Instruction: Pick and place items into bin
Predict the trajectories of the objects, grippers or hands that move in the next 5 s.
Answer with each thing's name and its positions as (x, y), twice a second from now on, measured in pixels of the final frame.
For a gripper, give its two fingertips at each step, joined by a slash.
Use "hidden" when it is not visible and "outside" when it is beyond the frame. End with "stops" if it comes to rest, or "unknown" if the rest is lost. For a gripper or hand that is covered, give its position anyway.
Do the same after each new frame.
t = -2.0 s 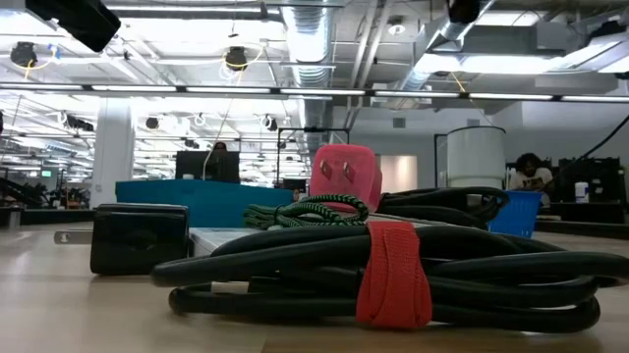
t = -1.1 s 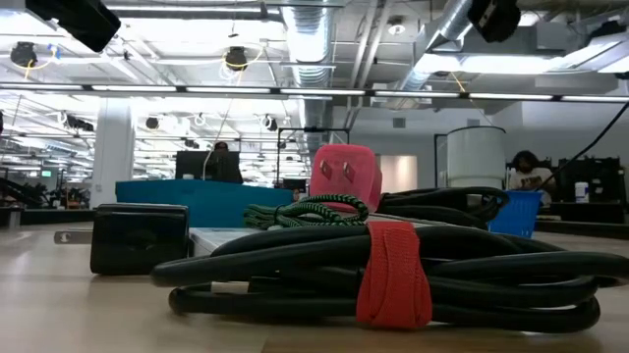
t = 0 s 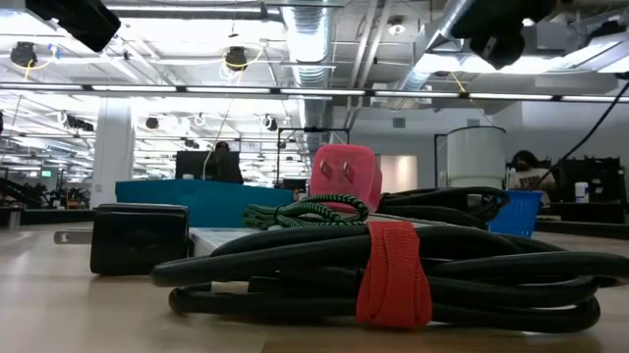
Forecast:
robot's left gripper: (112, 34)/(112, 34) (112, 34)/(112, 34) (128, 10)/(128, 10) outside outside stops
robot's right gripper: (453, 36)/(452, 37) (445, 80)/(445, 81) (443, 99)/(443, 100) (457, 75)/(454, 85) (472, 86)/(466, 105) (464, 116)/(460, 142) (453, 84)/(450, 117) (463, 96)/(461, 120) (454, 121)/(452, 138) (443, 129)/(442, 145) (439, 117)/(437, 139)

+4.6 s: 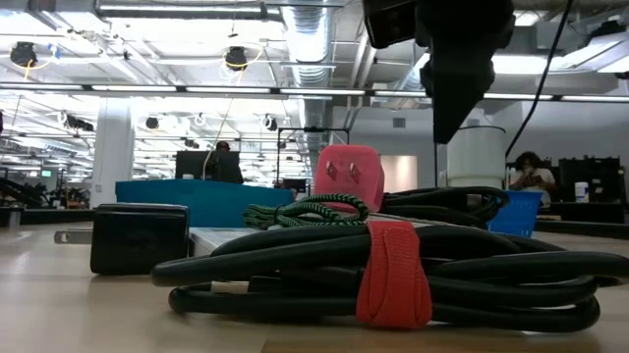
robot's right gripper: (444, 128)/(443, 144) (437, 118)/(436, 139) (437, 118)/(435, 139) (440, 118)/(434, 137) (439, 114)/(413, 125) (394, 92)/(365, 95) (352, 91)/(332, 88) (354, 92)/(333, 90) (370, 98)/(335, 91) (401, 98)/(349, 88) (412, 106)/(362, 96)

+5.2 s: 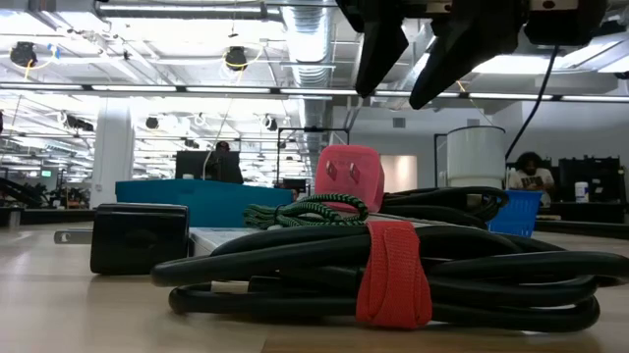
robot's right gripper: (412, 104)/(363, 95) (397, 65)/(355, 64) (397, 89)/(346, 84) (407, 102)/(351, 95) (410, 103)/(353, 94) (404, 135)/(343, 122) (403, 146)/(340, 131) (404, 146)/(333, 128) (402, 167)/(326, 147) (394, 169)/(322, 151) (401, 185)/(327, 167)

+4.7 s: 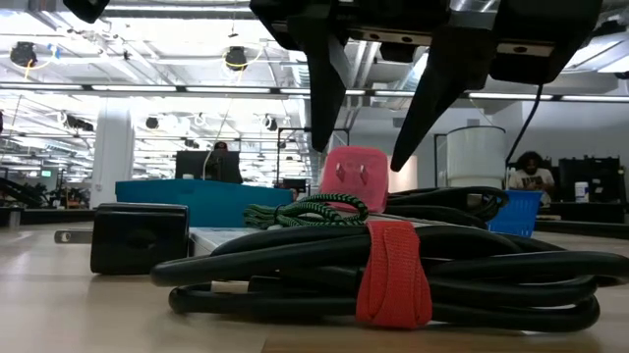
pink wall charger: (354, 179) (354, 179) (353, 180) (349, 180) (347, 180) (343, 176) (342, 153) (352, 136) hidden hidden hidden
black coiled cable: (441, 208) (441, 208) (441, 208) (441, 208) (441, 208) (441, 208) (441, 208) (441, 208) (467, 220) (478, 226) (478, 226)
robot's right gripper: (396, 169)/(323, 152) (397, 184)/(323, 166) (383, 181)/(327, 168) (378, 180)/(329, 168) (375, 180)/(328, 168) (373, 178)/(328, 165) (365, 145)/(324, 132) (373, 128)/(343, 120) (374, 123)/(357, 119) (341, 120)/(327, 115) (307, 131)/(287, 122)

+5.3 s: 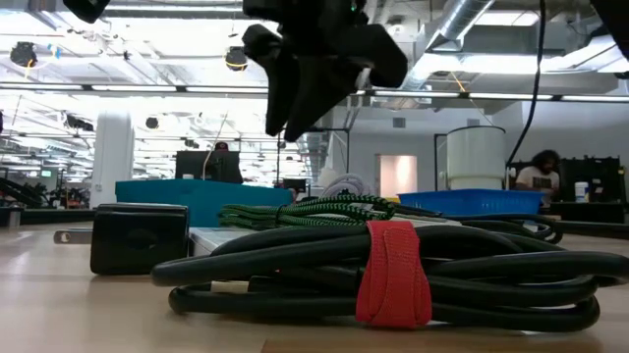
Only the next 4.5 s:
robot's right gripper: (288, 139)/(272, 135) (293, 151)/(279, 148) (294, 153)/(278, 149) (282, 166)/(258, 157) (274, 177)/(247, 168) (273, 193)/(244, 185) (273, 206)/(244, 198) (268, 203)/(239, 195) (266, 203)/(238, 194) (266, 216)/(237, 209)

